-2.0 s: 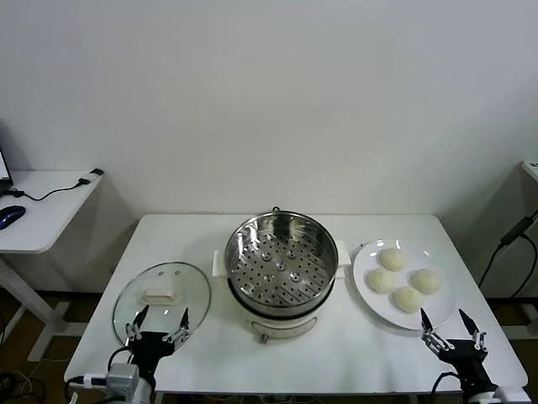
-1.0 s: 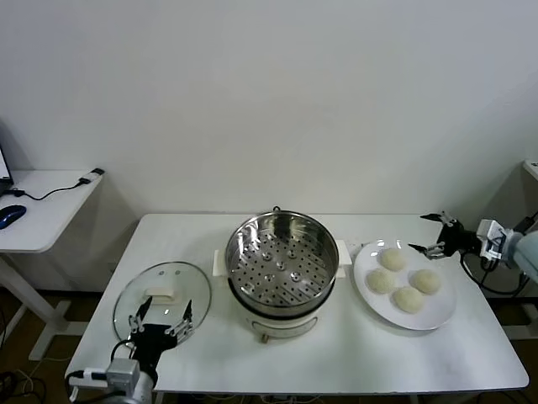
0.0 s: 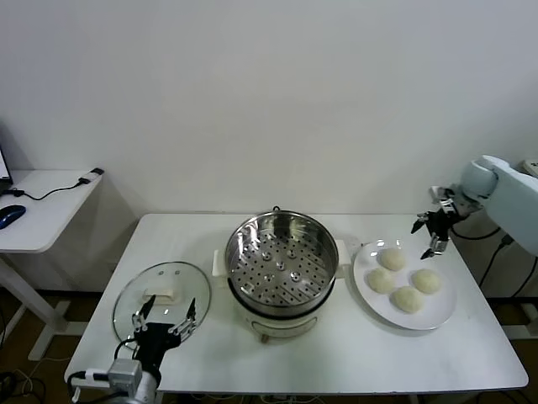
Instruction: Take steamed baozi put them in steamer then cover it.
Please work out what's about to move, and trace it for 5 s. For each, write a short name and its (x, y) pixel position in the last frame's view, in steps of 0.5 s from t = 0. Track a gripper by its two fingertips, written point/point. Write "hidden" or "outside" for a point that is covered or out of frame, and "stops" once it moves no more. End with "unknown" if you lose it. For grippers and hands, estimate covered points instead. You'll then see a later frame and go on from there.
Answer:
white baozi: (393, 258) (393, 258) (393, 258) (393, 258) (384, 240) (346, 194) (304, 221) (291, 231) (282, 240) stops
robot's right gripper: (410, 235)/(417, 260) (398, 243)/(404, 268) (398, 246)/(402, 270) (395, 250)/(398, 269) (388, 213)/(392, 231) (323, 191)/(340, 206) (289, 223)/(311, 227) (277, 237)/(298, 239) (268, 228)/(299, 233) (336, 195)/(368, 214) (406, 226)/(421, 257)

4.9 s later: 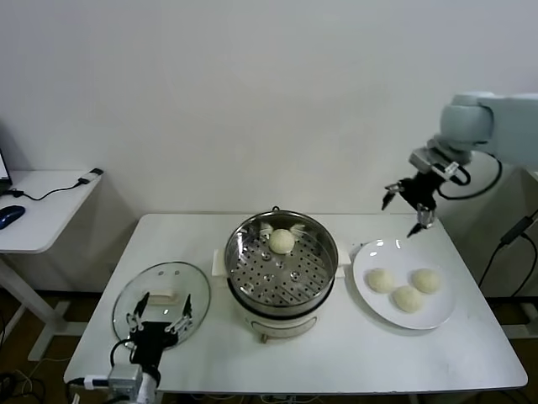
white baozi: (381, 280) (381, 280) (380, 278) (380, 275) (379, 272) (331, 244) (270, 210) (260, 237) (250, 263) stops
robot's left gripper: (149, 293)/(189, 295) (146, 297)/(185, 298) (143, 302)/(183, 303) (144, 303)/(184, 304) (143, 303)/(182, 304) (145, 301)/(184, 302) (141, 298)/(181, 299) (137, 299)/(177, 299) (137, 298)/(177, 299) (133, 296)/(173, 297) (130, 292)/(171, 292)
robot's right gripper: (399, 219)/(417, 248) (399, 249)/(405, 277) (385, 262)/(388, 289) (383, 268)/(384, 292) (381, 262)/(382, 280) (347, 190)/(347, 212) (268, 210)/(268, 235) (258, 243)/(258, 266) (256, 247)/(257, 276) (343, 209)/(351, 239) (411, 256)/(420, 286)

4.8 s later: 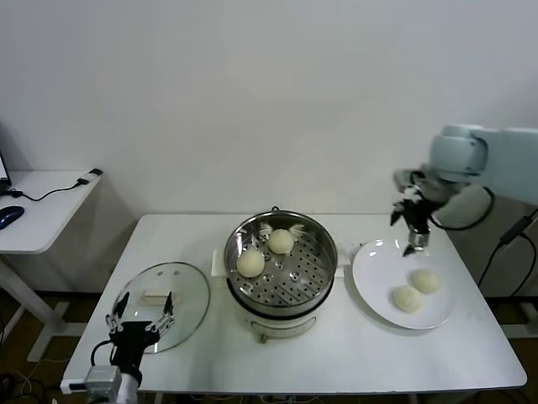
white baozi: (408, 299) (408, 299) (408, 299) (390, 269) (369, 232) (339, 211) (287, 255) (278, 288) stops
robot's right gripper: (402, 234)/(412, 265) (411, 271)/(419, 300) (411, 283)/(417, 311) (409, 285)/(413, 310) (398, 254)/(404, 278) (316, 198)/(338, 221) (271, 254)/(301, 262) (263, 284)/(294, 287) (277, 262)/(311, 270) (384, 221)/(406, 248) (429, 252)/(438, 280)

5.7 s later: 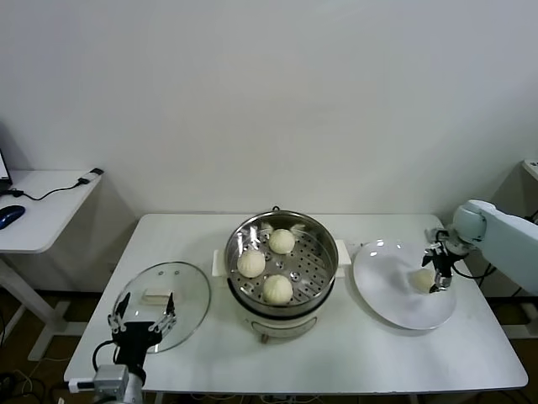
white baozi: (426, 281) (423, 264) (414, 237) (350, 217) (314, 249) (307, 263) (302, 264) stops
robot's left gripper: (131, 293)/(171, 293) (131, 293)/(171, 293) (133, 295)/(172, 296) (135, 295)/(173, 297) (135, 295)/(173, 295) (135, 295)/(173, 296) (134, 293)/(172, 293) (134, 286)/(172, 288) (132, 282)/(171, 285) (134, 277)/(172, 281) (132, 276)/(171, 279)
robot's right gripper: (425, 266)/(431, 292) (425, 270)/(429, 292) (408, 224)/(413, 247) (341, 207)/(347, 233) (314, 240)/(318, 266) (308, 251)/(311, 277) (299, 222)/(300, 253) (333, 151)/(317, 178) (440, 159)/(412, 175) (477, 164)/(444, 176) (447, 189)/(416, 200)

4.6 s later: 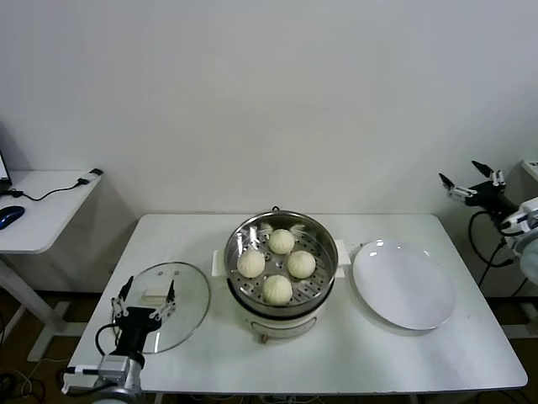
glass lid with white handle: (161, 306) (161, 306) (161, 306) (161, 306) (161, 306) (161, 306) (161, 305) (161, 304) (160, 303) (149, 296) (138, 258)
robot's left gripper: (134, 276)/(172, 281) (131, 276)/(170, 279) (118, 283)/(157, 288) (118, 289)/(145, 304) (141, 290)/(153, 307) (154, 281)/(161, 298) (154, 273)/(160, 291) (150, 275)/(154, 288) (152, 281)/(154, 287) (142, 274)/(143, 276) (119, 235)/(121, 237)
robot's right gripper: (469, 167)/(436, 179) (448, 201)/(417, 210) (448, 267)/(417, 272) (444, 309)/(412, 311) (440, 320)/(407, 321) (443, 322)/(409, 322) (447, 325)/(412, 324) (440, 329)/(405, 329) (439, 329)/(404, 329) (443, 328)/(408, 328) (454, 327)/(416, 326)

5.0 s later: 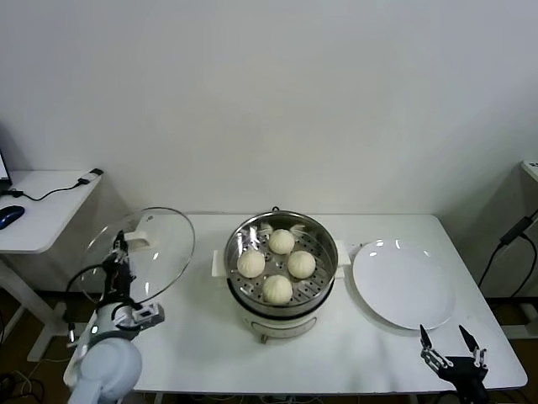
glass lid with white handle: (137, 256) (200, 244) (253, 240) (275, 247) (282, 258) stops
robot's left gripper: (120, 233)/(122, 235) (180, 216)/(182, 218) (243, 205)/(244, 208) (273, 213)/(274, 215) (275, 226)/(275, 228) (274, 228)/(274, 231) (273, 228)/(273, 230) (272, 229)/(272, 231) (275, 227)/(277, 237) (271, 219)/(281, 243) (225, 228)/(245, 250)
robot's right gripper: (454, 327)/(416, 326) (459, 327)/(420, 328) (459, 329)/(420, 330) (458, 329)/(419, 330) (462, 330)/(422, 330) (466, 334)/(426, 333) (466, 336)/(425, 335) (464, 334)/(424, 334) (464, 333)/(423, 332) (458, 332)/(418, 333) (453, 327)/(413, 329)

